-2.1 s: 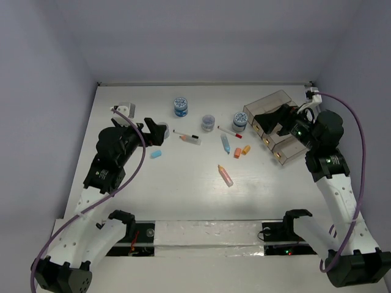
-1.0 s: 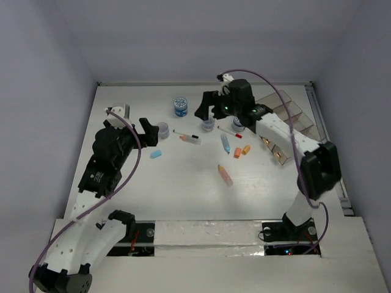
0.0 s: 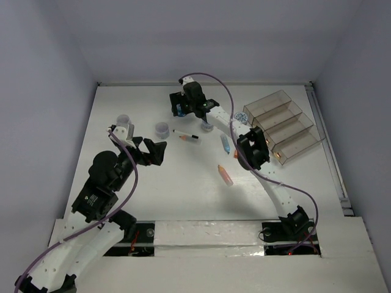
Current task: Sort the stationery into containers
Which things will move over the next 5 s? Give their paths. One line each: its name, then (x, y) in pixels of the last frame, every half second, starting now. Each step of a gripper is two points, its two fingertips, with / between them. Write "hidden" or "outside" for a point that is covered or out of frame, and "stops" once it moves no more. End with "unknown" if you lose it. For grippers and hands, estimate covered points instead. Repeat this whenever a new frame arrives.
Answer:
blue jar with patterned lid: (180, 107) (193, 99) (213, 88) (267, 88) (279, 93) (277, 96) (274, 100) stops
robot's right gripper: (172, 110)/(188, 105) (175, 104)/(187, 102) (191, 93)/(205, 90) (280, 72)/(296, 77) (276, 86)/(290, 90) (273, 89)/(287, 93) (270, 89)/(288, 94) (256, 88)/(276, 92) (234, 128)/(252, 130) (231, 126)/(248, 129) (228, 121)/(245, 123)

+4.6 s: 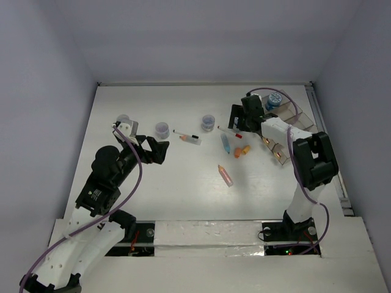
pale blue jar with patterned lid: (239, 121) (238, 121) (236, 121) (240, 106) (255, 98) (262, 102) (259, 107) stops
clear tub of bluish clips: (208, 123) (208, 123) (208, 123) (208, 123) (208, 123) (208, 123) (208, 123) (208, 123) (208, 123) (208, 122) (217, 119)
robot's right gripper: (231, 125)/(248, 128) (228, 121)/(245, 123) (229, 115)/(245, 116) (230, 106)/(244, 107) (262, 88)/(276, 92) (257, 97)/(270, 100) (253, 95)/(271, 99) (209, 109)/(227, 106) (204, 121)/(221, 118) (202, 122)/(216, 119) (208, 112)/(221, 111)

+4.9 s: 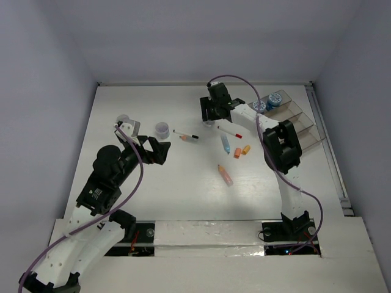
clear tub of bluish clips: (209, 120) (246, 114) (282, 108) (291, 109) (289, 112) (287, 115) (287, 115) (287, 115) (287, 115) hidden (287, 115)
robot's left gripper: (148, 136)/(171, 142) (147, 136)/(170, 143) (148, 136)/(170, 143) (149, 136)/(171, 143) (149, 136)/(171, 143) (137, 134)/(161, 136) (126, 133)/(151, 132) (128, 133)/(152, 133) (132, 133)/(156, 134) (141, 134)/(164, 138) (142, 135)/(165, 139)
robot's right gripper: (204, 117)/(215, 115) (283, 86)/(296, 92) (288, 99)/(300, 104) (288, 102)/(299, 107) (282, 97)/(300, 105) (196, 108)/(211, 103) (157, 133)/(170, 122) (157, 138)/(166, 129) (160, 121)/(171, 115) (271, 81)/(285, 84) (278, 101)/(291, 105)

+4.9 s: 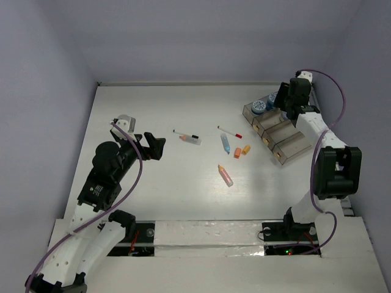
robot's left gripper: (142, 135)/(165, 139) (143, 135)/(165, 139) (143, 135)/(165, 139) (142, 135)/(164, 138) (135, 137)/(158, 136) (116, 137)/(137, 129) (113, 132)/(132, 125) (114, 125)/(132, 121) (117, 125)/(132, 122) (120, 124)/(131, 122) (168, 109)/(180, 112)
robot's right gripper: (278, 100)/(291, 104) (274, 110)/(286, 113) (273, 111)/(286, 116) (270, 110)/(288, 116) (240, 108)/(257, 109) (238, 125)/(254, 125) (237, 128)/(252, 127) (236, 128)/(250, 127) (235, 129)/(249, 128) (232, 132)/(246, 130) (228, 138)/(239, 133)

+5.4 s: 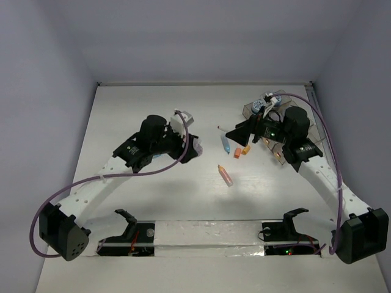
clear tub of pastel clips: (195, 147) (210, 161) (214, 161) (215, 165) hidden hidden hidden (209, 151) (210, 149) (212, 146) (212, 145)
robot's left gripper: (188, 146)/(197, 153) (205, 154)/(212, 164) (207, 156)/(213, 167) (209, 160)/(214, 171) (207, 162)/(213, 174) (205, 161)/(211, 174) (203, 151)/(216, 172) (200, 142)/(218, 161) (199, 141)/(218, 159) (204, 140)/(220, 157) (207, 141)/(220, 154)
robot's right gripper: (225, 135)/(234, 127) (211, 144)/(220, 140) (210, 158)/(219, 151) (207, 164)/(215, 157) (205, 169)/(213, 164) (204, 171)/(210, 168) (206, 168)/(209, 168) (205, 157)/(206, 159) (208, 147)/(206, 150) (210, 145)/(207, 149) (211, 145)/(207, 149)

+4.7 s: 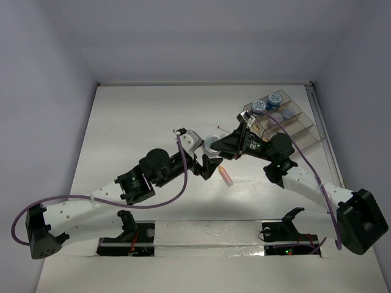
clear tub of pastel clips: (212, 145) (212, 145) (212, 144) (216, 146) (221, 148) hidden hidden hidden (233, 137) (262, 115) (271, 115)
robot's left gripper: (206, 141)/(222, 158) (209, 142)/(219, 153) (207, 142)/(218, 153) (206, 147)/(218, 157) (214, 149)/(224, 158) (218, 146)/(228, 156) (218, 146)/(228, 157) (218, 146)/(228, 157) (211, 140)/(229, 158) (196, 150)/(215, 165) (187, 148)/(208, 159)
robot's right gripper: (211, 144)/(207, 149) (211, 144)/(208, 149) (212, 145)/(208, 151) (216, 131)/(223, 132) (221, 131)/(238, 127) (218, 144)/(233, 139) (214, 152)/(228, 147) (217, 150)/(228, 147) (222, 137)/(234, 135) (264, 111)/(277, 114) (266, 113)/(279, 117)

